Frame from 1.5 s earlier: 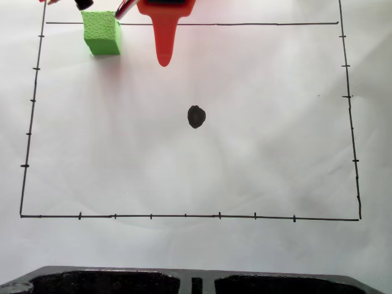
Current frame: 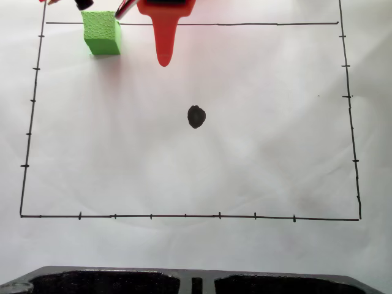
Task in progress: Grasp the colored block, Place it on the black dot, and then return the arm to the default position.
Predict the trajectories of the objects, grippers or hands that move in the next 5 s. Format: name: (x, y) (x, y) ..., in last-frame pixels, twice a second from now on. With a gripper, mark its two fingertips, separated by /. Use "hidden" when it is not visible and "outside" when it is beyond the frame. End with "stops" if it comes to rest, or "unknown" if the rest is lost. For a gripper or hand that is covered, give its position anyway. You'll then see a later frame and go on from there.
green foam block: (102, 33) (102, 33) (102, 33) (102, 33) (102, 33) (102, 33) (102, 33) (102, 33) (102, 33) (116, 61) (164, 96)
orange robot gripper: (164, 65)/(165, 59) (155, 40)/(157, 34) outside (107, 23)/(105, 1) (95, 42)/(86, 4) (105, 56)/(92, 13) (109, 62)/(97, 21) (106, 59)/(98, 26) (100, 52)/(98, 26) (105, 80)/(110, 54) (156, 115)/(160, 86)

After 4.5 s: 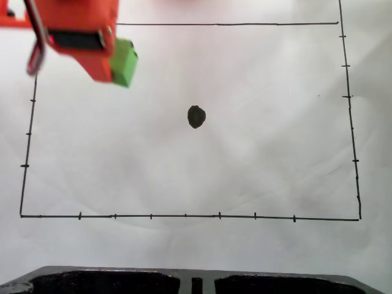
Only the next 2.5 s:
green foam block: (116, 61) (164, 96) (185, 106) (196, 112) stops
orange robot gripper: (105, 80)/(110, 54) (156, 115)/(160, 86) (181, 127)/(181, 97) (193, 134)/(192, 102) (184, 114)/(184, 77) (166, 77)/(167, 33)

